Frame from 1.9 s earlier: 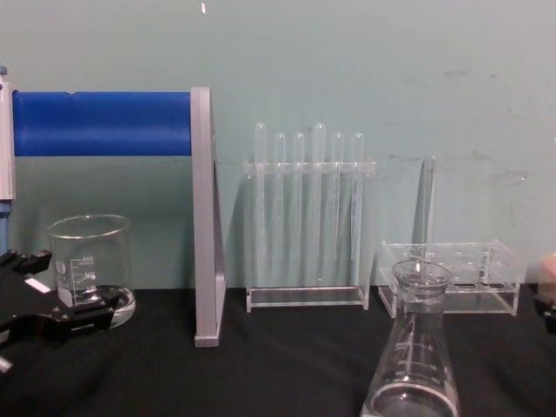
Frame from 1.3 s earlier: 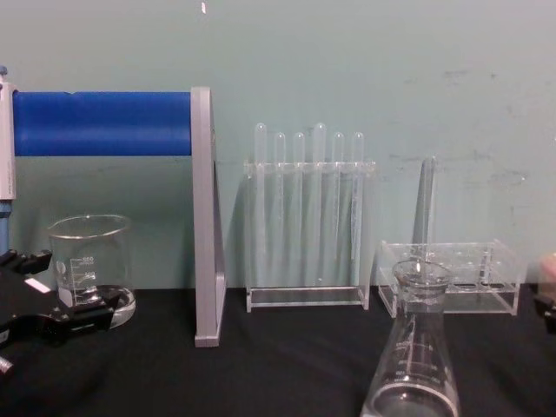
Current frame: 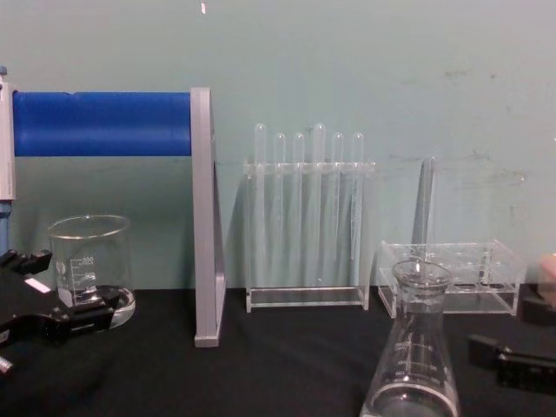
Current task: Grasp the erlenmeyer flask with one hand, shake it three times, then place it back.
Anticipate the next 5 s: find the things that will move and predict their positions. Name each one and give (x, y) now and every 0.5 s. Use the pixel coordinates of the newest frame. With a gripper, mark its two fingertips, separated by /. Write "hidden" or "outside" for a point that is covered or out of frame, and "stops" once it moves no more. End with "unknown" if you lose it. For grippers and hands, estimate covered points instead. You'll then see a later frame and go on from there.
glass erlenmeyer flask: (414, 375) (414, 375) (414, 375) (414, 375) (414, 375) (414, 375) (414, 375) (419, 344) (426, 304) (431, 271) (431, 265)
robot's right gripper: (473, 342)/(526, 304) (439, 336)/(490, 299) (400, 327)/(451, 291) (381, 308)/(433, 276) (378, 307)/(430, 275) (381, 304)/(425, 277) (392, 298)/(416, 283) (395, 285)/(419, 271) (405, 223)/(430, 211) (413, 190)/(439, 179) (413, 185)/(439, 175)

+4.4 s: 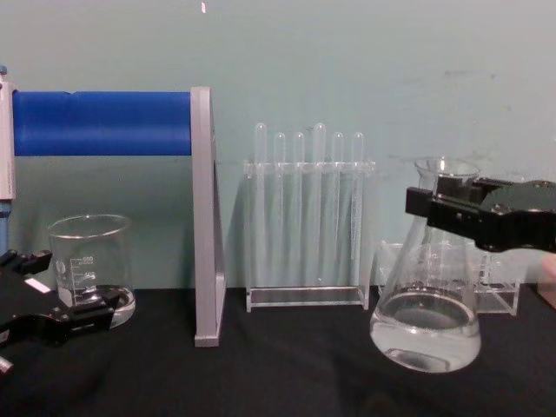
glass erlenmeyer flask: (431, 273) (431, 266) (430, 267) (428, 270) (425, 272) (425, 272) (425, 272) (363, 308) (270, 367) (266, 367) (385, 299)
robot's right gripper: (413, 194)/(438, 183) (413, 186)/(439, 175) (413, 187)/(438, 177) (411, 190)/(437, 180) (409, 190)/(435, 181) (409, 191)/(435, 181) (409, 190)/(435, 181) (339, 218)/(365, 205) (231, 272)/(261, 249) (226, 271)/(257, 248) (370, 200)/(397, 188)

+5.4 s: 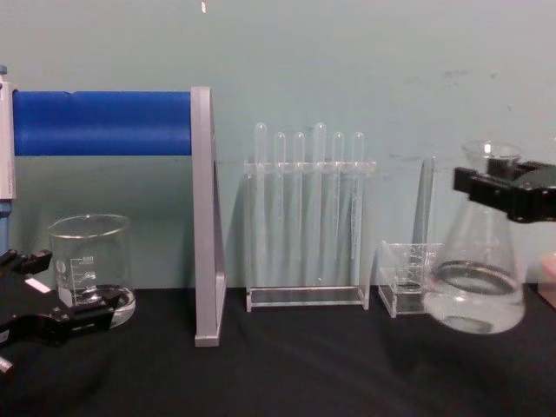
glass erlenmeyer flask: (480, 244) (486, 242) (362, 283) (282, 333) (369, 289) (460, 255) (491, 243) (413, 261) (355, 286) (339, 303) (371, 295)
robot's right gripper: (464, 173)/(492, 165) (468, 171)/(496, 163) (339, 195)/(366, 183) (251, 238)/(281, 220) (331, 200)/(358, 187) (451, 182)/(478, 173) (489, 174)/(517, 166) (395, 177)/(422, 168) (276, 223)/(304, 207) (248, 246)/(278, 226) (347, 212)/(374, 198)

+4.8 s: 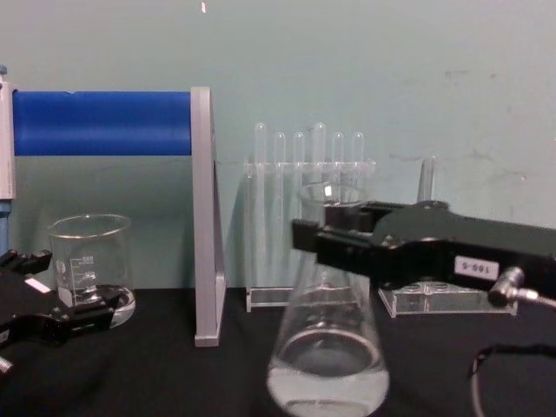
glass erlenmeyer flask: (329, 313) (434, 268) (482, 258) (449, 259) (382, 278) (372, 314) (360, 351) (354, 374) (353, 387) (351, 394) (350, 395)
robot's right gripper: (299, 226)/(327, 210) (412, 197)/(438, 186) (461, 191)/(488, 182) (428, 188)/(455, 178) (359, 201)/(386, 189) (347, 236)/(374, 223) (334, 271)/(360, 257) (328, 302)/(354, 287) (327, 315)/(353, 299) (321, 319)/(358, 298) (313, 326)/(370, 292)

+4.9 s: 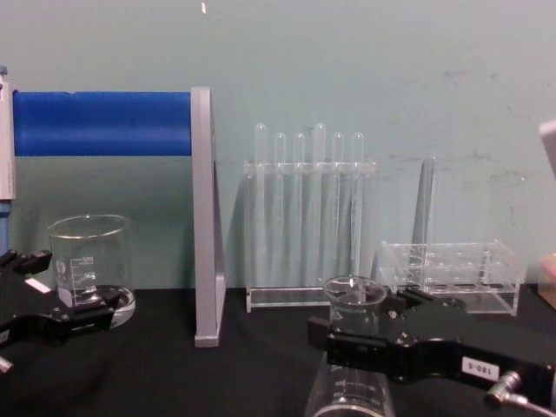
robot's right gripper: (312, 325)/(368, 292) (361, 349)/(410, 306) (464, 275)/(524, 247) (458, 278)/(526, 247) (457, 288)/(524, 254) stops

